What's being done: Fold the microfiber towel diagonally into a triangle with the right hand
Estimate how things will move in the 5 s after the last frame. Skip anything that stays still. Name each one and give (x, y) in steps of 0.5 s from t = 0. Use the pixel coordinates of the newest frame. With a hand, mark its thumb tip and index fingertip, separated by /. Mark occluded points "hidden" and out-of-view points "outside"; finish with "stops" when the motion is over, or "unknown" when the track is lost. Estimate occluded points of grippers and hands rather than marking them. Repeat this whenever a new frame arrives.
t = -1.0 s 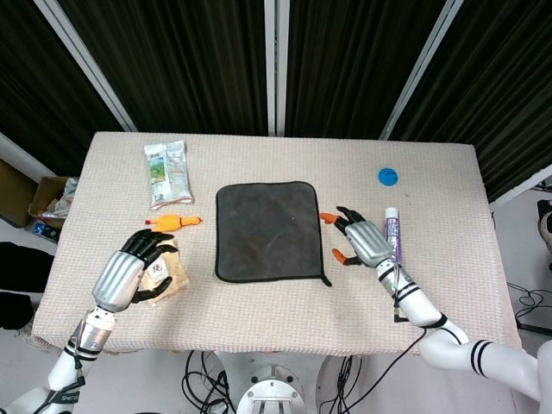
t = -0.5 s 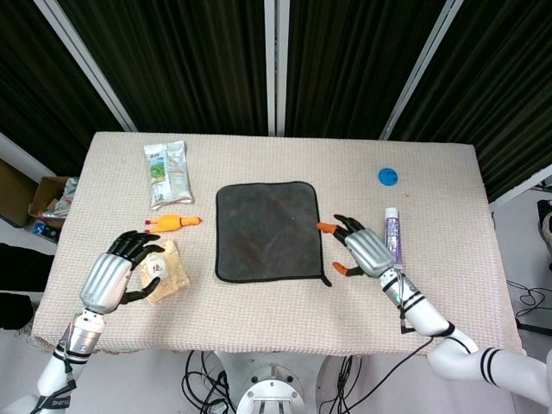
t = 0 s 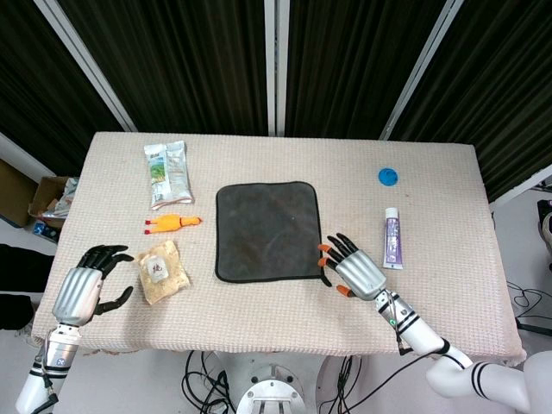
gray and green microfiber towel: (268, 232) (268, 232) (273, 236) (300, 259) (300, 260) (294, 255) (290, 250) stops
left robot hand: (131, 288)/(133, 259) (127, 288)/(128, 259) (122, 288)/(123, 260) (114, 290)/(114, 262) (107, 292)/(107, 263) (103, 292)/(102, 262) (99, 292)/(97, 263) (97, 294)/(95, 265) stops
right robot hand: (338, 287)/(319, 262) (320, 278)/(308, 262) (324, 275)/(316, 266) (359, 297)/(352, 290) (323, 267)/(316, 260) (278, 235)/(272, 229) (254, 222)/(248, 216) (251, 220)/(244, 213) (297, 221)/(269, 181) (350, 226)/(335, 200) (342, 218)/(335, 208)

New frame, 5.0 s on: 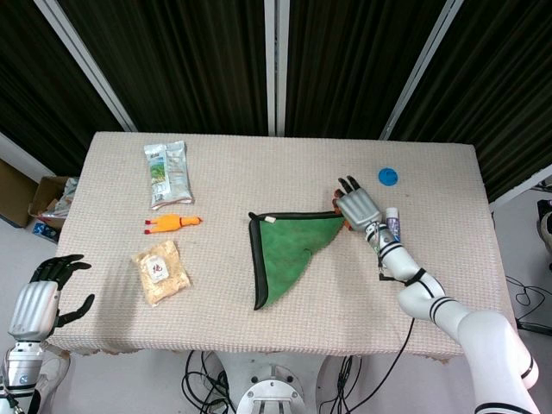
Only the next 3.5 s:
gray and green microfiber towel: (289, 249) (291, 245) (289, 246) (279, 257) (276, 261) stops
right robot hand: (342, 218)/(335, 208) (343, 201)/(337, 191) (327, 200)/(320, 191) (270, 259)/(264, 254) (253, 288)/(245, 284) (252, 302)/(244, 297) (278, 292)/(247, 269) (361, 250)/(335, 208)

